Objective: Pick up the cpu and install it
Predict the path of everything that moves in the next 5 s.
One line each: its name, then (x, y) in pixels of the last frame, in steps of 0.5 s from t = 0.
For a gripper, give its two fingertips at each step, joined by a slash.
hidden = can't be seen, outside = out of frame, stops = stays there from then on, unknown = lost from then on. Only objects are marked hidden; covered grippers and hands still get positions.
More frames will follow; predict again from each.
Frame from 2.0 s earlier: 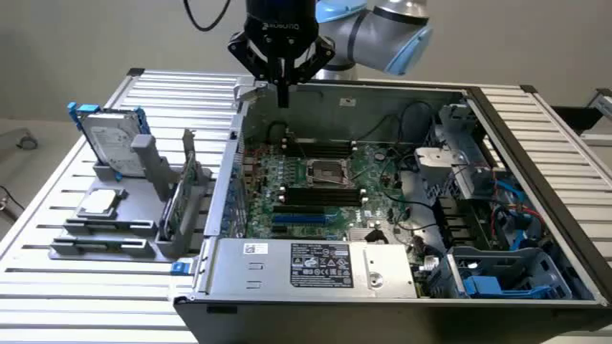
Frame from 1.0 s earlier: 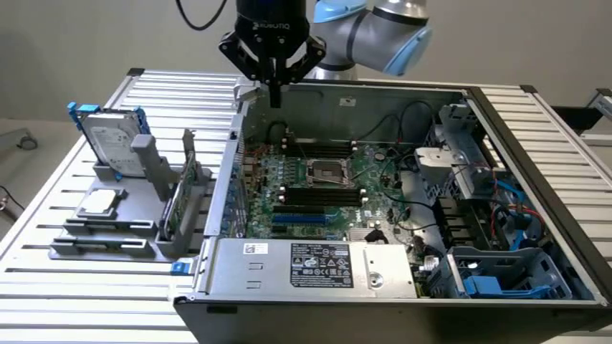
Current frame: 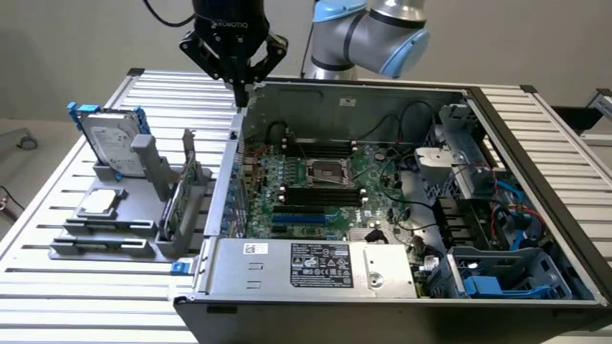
gripper: (243, 104)/(242, 104) (226, 103)/(226, 103) (210, 103)/(209, 103) (193, 103)/(193, 103) (177, 103)/(176, 103) (160, 102)/(160, 102) (144, 102)/(143, 102) (127, 102)/(127, 102) (111, 102)/(110, 102) (94, 103)/(94, 103) (78, 104)/(77, 104)

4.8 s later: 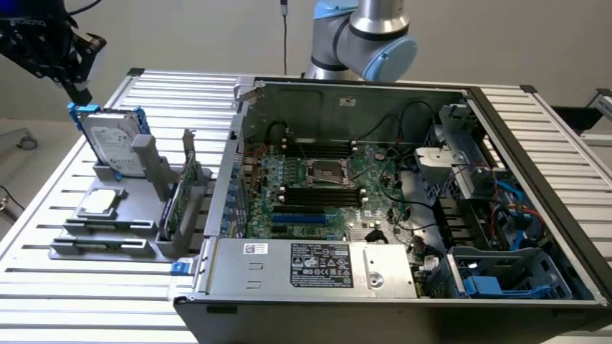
gripper: (84, 103)/(84, 103) (68, 104)/(67, 104) (53, 105)/(52, 105) (53, 105)/(52, 105) (53, 105)/(52, 105) (53, 105)/(52, 105) (60, 106)/(45, 104) (66, 106)/(39, 104) (71, 111)/(40, 109) (74, 116)/(43, 113) (79, 120)/(44, 117)

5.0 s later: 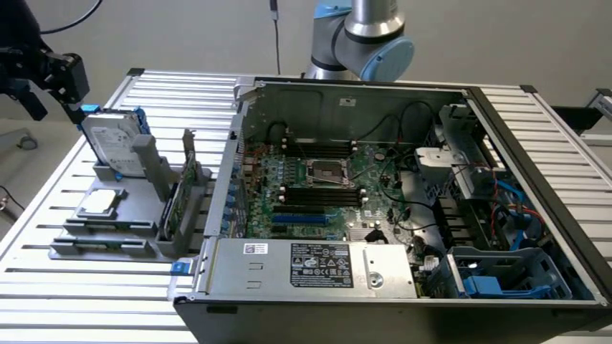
gripper: (79, 120)/(44, 117) (82, 125)/(48, 122) (85, 130)/(51, 127) (88, 135)/(54, 132) (90, 139)/(57, 136) (93, 144)/(60, 141) (94, 150)/(61, 147) (95, 156)/(62, 153) (96, 162)/(64, 160) (97, 169)/(65, 166) (98, 175)/(66, 172)

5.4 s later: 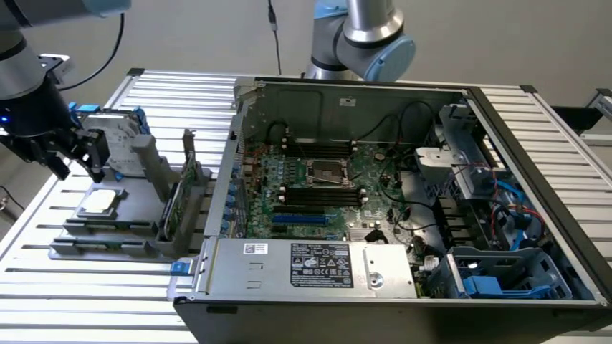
gripper: (99, 179)/(67, 177) (101, 183)/(70, 181) (104, 186)/(73, 184) (106, 190)/(75, 188) (108, 193)/(78, 191) (110, 196)/(80, 195) (112, 200)/(83, 198) (114, 201)/(84, 200) stops

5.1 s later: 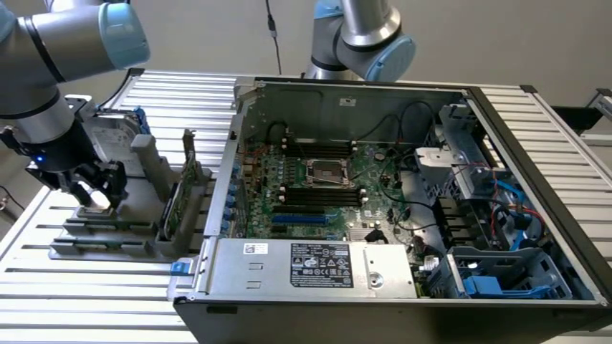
silver square CPU: (98, 202) (98, 202) (98, 202) (98, 201) (97, 200) (96, 198) (94, 195) (88, 187) (82, 179) (76, 171) (71, 162)
gripper: (117, 204)/(87, 202) (116, 204)/(87, 202) (116, 203)/(87, 202) (116, 203)/(87, 201) (114, 203)/(89, 202) (114, 203)/(89, 201) (111, 198)/(86, 197) (107, 192)/(81, 190) (103, 185)/(75, 183) (97, 176)/(69, 174) (91, 166)/(62, 164)

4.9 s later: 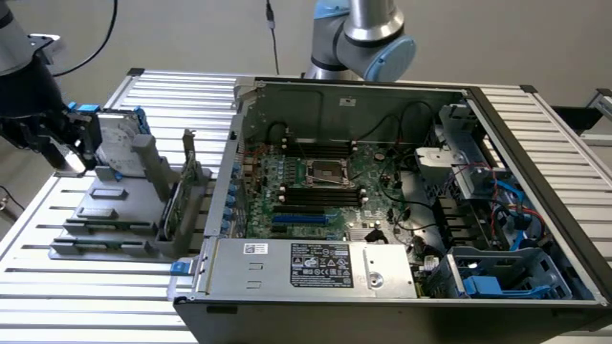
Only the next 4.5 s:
silver square CPU: (72, 164) (73, 155) (80, 146) (90, 137) (103, 130) (116, 123) (130, 117) (146, 112) (163, 109) (179, 106)
gripper: (92, 168)/(63, 166) (91, 158)/(62, 156) (100, 148)/(69, 146) (110, 138)/(79, 136) (123, 132)/(91, 130) (137, 126)/(104, 124) (151, 120)/(118, 118) (167, 115)/(133, 113) (183, 111)/(149, 109) (199, 108)/(166, 106)

